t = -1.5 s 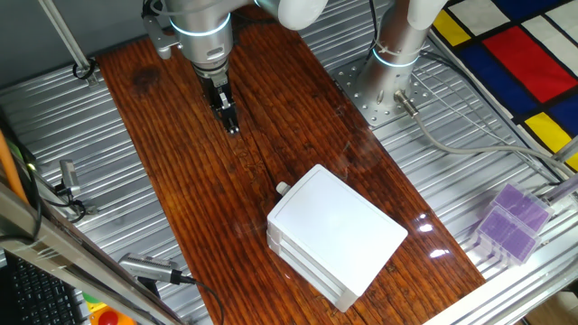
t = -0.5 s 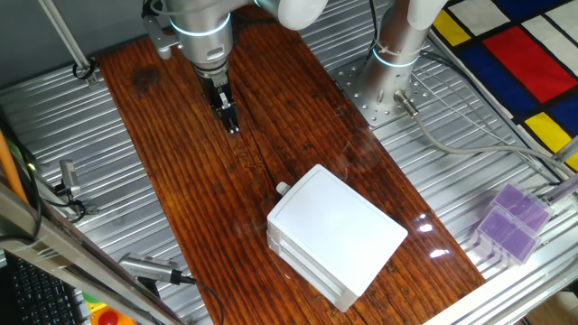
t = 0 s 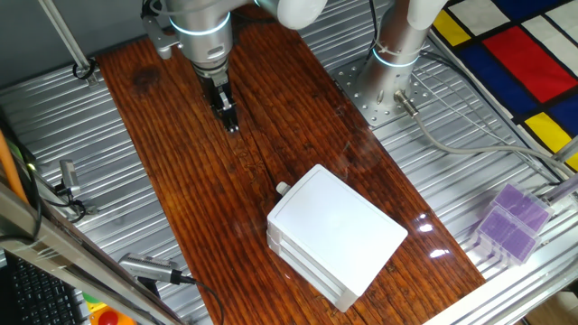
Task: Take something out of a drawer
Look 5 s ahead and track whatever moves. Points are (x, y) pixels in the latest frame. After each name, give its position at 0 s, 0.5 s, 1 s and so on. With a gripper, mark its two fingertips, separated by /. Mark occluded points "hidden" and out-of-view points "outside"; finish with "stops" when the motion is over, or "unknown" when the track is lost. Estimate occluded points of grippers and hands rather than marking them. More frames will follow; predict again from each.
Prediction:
gripper: (232, 131)/(214, 102) (230, 125)/(217, 113) (225, 123)/(223, 122) (227, 137)/(227, 137) (228, 141)/(228, 141) (228, 141)/(228, 141) (228, 141)/(228, 141) (228, 141)/(228, 141) (228, 141)/(228, 141) (229, 142)/(229, 142) (234, 154)/(232, 155)

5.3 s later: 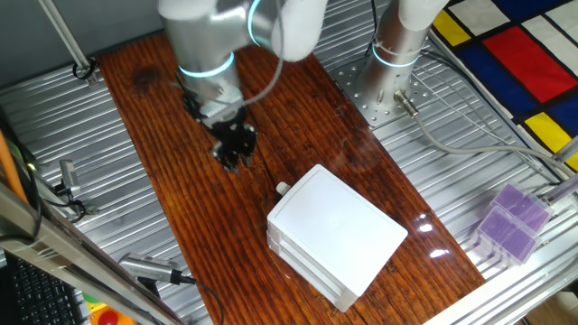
gripper: (245, 166)/(239, 170) (262, 180)/(256, 185) (270, 181)/(258, 190) (279, 186)/(266, 194) (282, 191)/(269, 199) (286, 195)/(273, 203) (286, 196)/(273, 203) (286, 196)/(273, 203) (283, 198)/(276, 202) (281, 196)/(274, 200) (277, 193)/(270, 197)

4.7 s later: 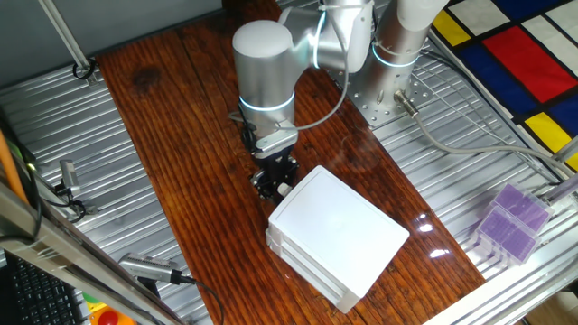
translucent drawer with dark knob: (326, 239) (322, 236) (317, 232) (313, 229) (310, 225) (308, 222) (305, 220) (303, 217) (301, 214) stops
gripper: (281, 196)/(274, 200) (275, 190)/(268, 194) (272, 186)/(265, 190) (269, 184)/(263, 189) (266, 181)/(259, 186) (263, 177)/(256, 181) (259, 173)/(253, 177) (258, 171)/(252, 175) (256, 168)/(250, 173) stops

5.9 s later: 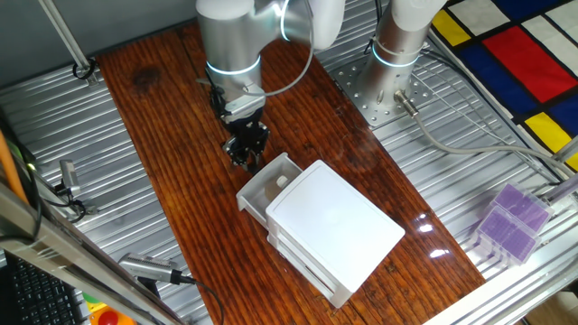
gripper: (253, 163)/(247, 167) (254, 163)/(247, 167) (254, 163)/(247, 167) (254, 163)/(247, 167) (254, 163)/(247, 166) (253, 163)/(246, 167) (251, 159)/(245, 163) (250, 160)/(244, 163) (250, 156)/(243, 160) (249, 156)/(243, 159) (248, 152)/(239, 158)

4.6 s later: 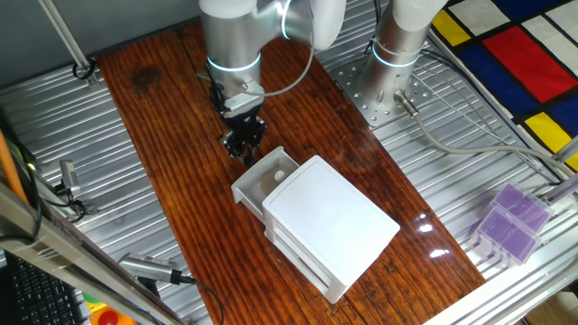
gripper: (249, 156)/(243, 159) (248, 152)/(239, 158) (257, 134)/(237, 144) (278, 153)/(248, 167) (280, 154)/(252, 170) (278, 163)/(252, 180) (280, 166)/(254, 182) (282, 168)/(256, 184) stops

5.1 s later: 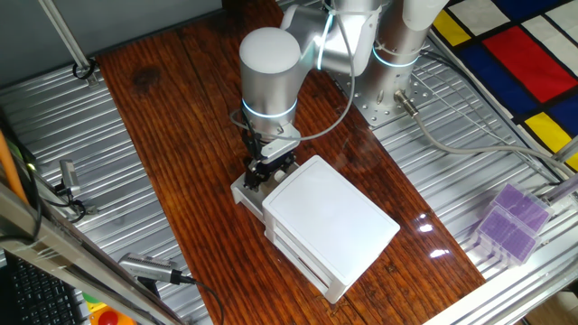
wooden block: (273, 183) (273, 183) (273, 183) (272, 181) (271, 177) (268, 171) (262, 159) (256, 145) (250, 131) (249, 133) (249, 137)
gripper: (283, 172)/(258, 188) (286, 169)/(255, 190) (285, 173)/(257, 191) (279, 173)/(258, 184) (277, 167)/(258, 178) (274, 158)/(255, 169) (273, 150)/(253, 161) (266, 134)/(245, 144) (258, 119)/(237, 128) (255, 121)/(235, 128) (256, 128)/(235, 134)

